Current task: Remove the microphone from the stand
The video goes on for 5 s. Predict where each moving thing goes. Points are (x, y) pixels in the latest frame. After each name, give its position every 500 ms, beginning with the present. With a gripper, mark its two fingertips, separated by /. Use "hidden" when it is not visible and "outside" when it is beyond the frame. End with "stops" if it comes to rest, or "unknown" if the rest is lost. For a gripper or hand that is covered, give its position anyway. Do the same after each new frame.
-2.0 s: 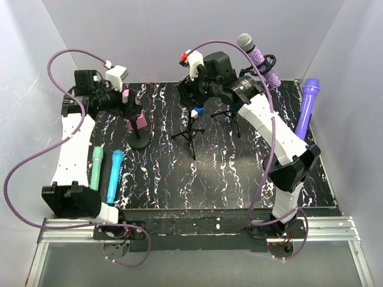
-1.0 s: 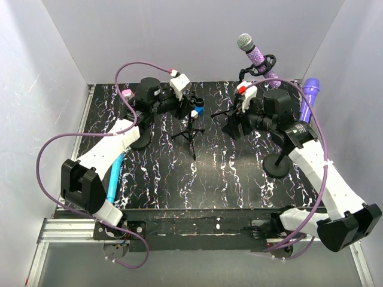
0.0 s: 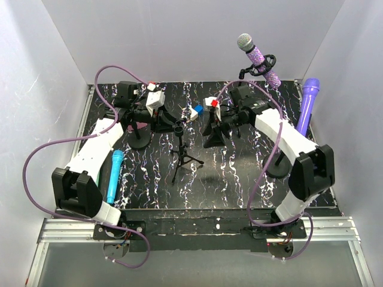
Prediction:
robot's left gripper: (182, 125)/(182, 129) (181, 130)/(180, 135) (181, 131)/(180, 136) (181, 131)/(180, 136) (183, 126)/(182, 131) (183, 128)/(181, 133) (183, 128)/(181, 133) (183, 128)/(181, 133) (183, 127)/(181, 132) (179, 125)/(179, 130) (178, 121)/(179, 126)
robot's right gripper: (203, 146)/(202, 136) (190, 150)/(188, 142) (189, 149)/(188, 146) (192, 150)/(192, 148) (187, 144)/(183, 133) (185, 148)/(182, 141) (187, 148)/(185, 142) (187, 148)/(185, 142) (185, 146)/(184, 143) (195, 153)/(194, 151) (192, 141)/(191, 132)

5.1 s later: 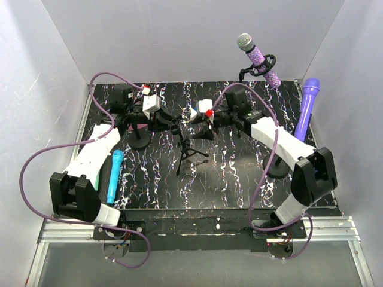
robot's right gripper: (192, 137)/(190, 125) (191, 149)/(188, 139) (188, 147)/(187, 141) (190, 146)/(189, 143) (191, 150)/(190, 142) (191, 136)/(191, 120) (189, 149)/(192, 144) (186, 149)/(190, 145) (184, 143)/(186, 141) (186, 145)/(187, 143) (192, 147)/(194, 133)

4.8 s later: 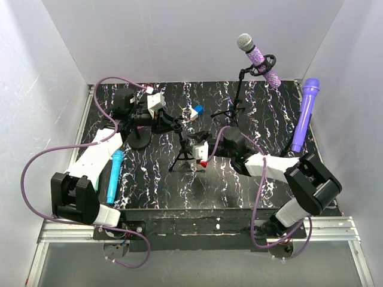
small black tripod stand with clip: (185, 146) (185, 146) (185, 145) (185, 145) (179, 132) (174, 119) (172, 115) stops
robot's left gripper: (180, 123)/(180, 127) (180, 123)/(180, 127) (179, 122)/(180, 126) (180, 122)/(180, 126) (178, 109)/(180, 113) (173, 85)/(179, 91) (152, 79)/(171, 93) (160, 100)/(176, 113) (172, 117)/(185, 131) (168, 117)/(182, 131) (172, 109)/(186, 123)
robot's right gripper: (186, 146)/(187, 135) (189, 135)/(193, 118) (186, 142)/(192, 132) (191, 150)/(198, 141) (195, 140)/(202, 129) (198, 140)/(205, 129) (204, 142)/(212, 128) (217, 123)/(230, 106) (231, 95)/(251, 80) (245, 61)/(268, 47) (245, 58)/(258, 47)

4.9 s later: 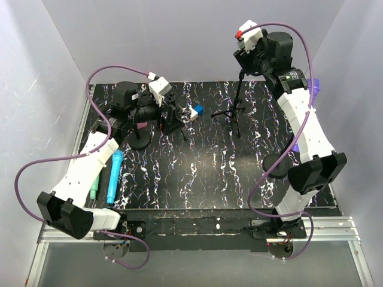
glittery purple microphone with silver head: (259, 60) (254, 66) (237, 80) (210, 101) (211, 102) (211, 102) (211, 102) (210, 102) (204, 95) (189, 83) (170, 83)
black tripod stand with ring shock mount: (242, 97) (239, 99) (224, 113) (201, 134) stops
robot's left gripper: (172, 109)/(185, 124) (173, 106)/(187, 120) (173, 104)/(188, 117) (172, 102)/(186, 117) (176, 99)/(188, 117) (190, 84)/(197, 110) (200, 87)/(203, 105) (201, 88)/(203, 102) (194, 79)/(199, 92) (169, 50)/(179, 63) (147, 40)/(161, 51)
robot's right gripper: (244, 60)/(259, 48) (241, 60)/(249, 52) (224, 77)/(230, 67) (196, 99)/(201, 88) (193, 112)/(204, 91) (215, 116)/(225, 95) (205, 116)/(212, 97) (206, 112)/(213, 95) (208, 110)/(215, 94) (208, 109)/(216, 94) (205, 107)/(214, 88)

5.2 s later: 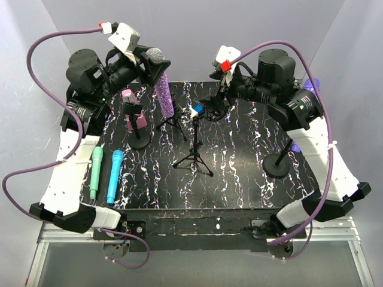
glittery purple microphone with silver head: (161, 83) (170, 82) (172, 78) (178, 58) (176, 48) (142, 52) hidden hidden hidden hidden hidden
robot's left gripper: (158, 50)/(169, 59) (167, 52)/(178, 60) (159, 41)/(180, 59) (163, 50)/(181, 71) (178, 55)/(185, 62) (135, 54)/(145, 60) (76, 139)/(85, 142) (80, 164)/(88, 165) (79, 161)/(87, 163) (84, 165)/(92, 166) (85, 166)/(95, 167)
robot's right gripper: (199, 99)/(208, 77) (165, 91)/(173, 73) (163, 76)/(169, 70) (175, 41)/(184, 40) (168, 44)/(177, 42) (194, 95)/(209, 80) (202, 109)/(217, 89) (203, 115)/(215, 94) (201, 118)/(213, 98) stops

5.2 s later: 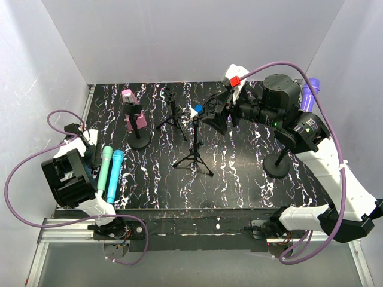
black tripod stand with ring shock mount: (200, 135) (200, 135) (200, 135) (200, 135) (200, 135) (200, 135) (201, 134) (199, 131) (198, 126) (198, 130) (198, 133)
robot's left gripper: (84, 167)/(96, 167) (86, 170)/(99, 170) (85, 163)/(99, 161) (85, 117)/(99, 118) (136, 71)/(145, 81) (195, 96)/(197, 110) (205, 108)/(207, 120) (202, 114)/(202, 117) (195, 114)/(195, 118) (195, 116)/(195, 120) (191, 128)/(190, 134)
robot's right gripper: (202, 118)/(214, 98) (202, 118)/(214, 98) (202, 119)/(214, 99) (207, 122)/(219, 101) (232, 126)/(247, 110) (228, 144)/(241, 132) (226, 144)/(239, 132) (221, 151)/(232, 140) (218, 149)/(227, 141) (211, 141)/(217, 140) (199, 144)/(203, 145)

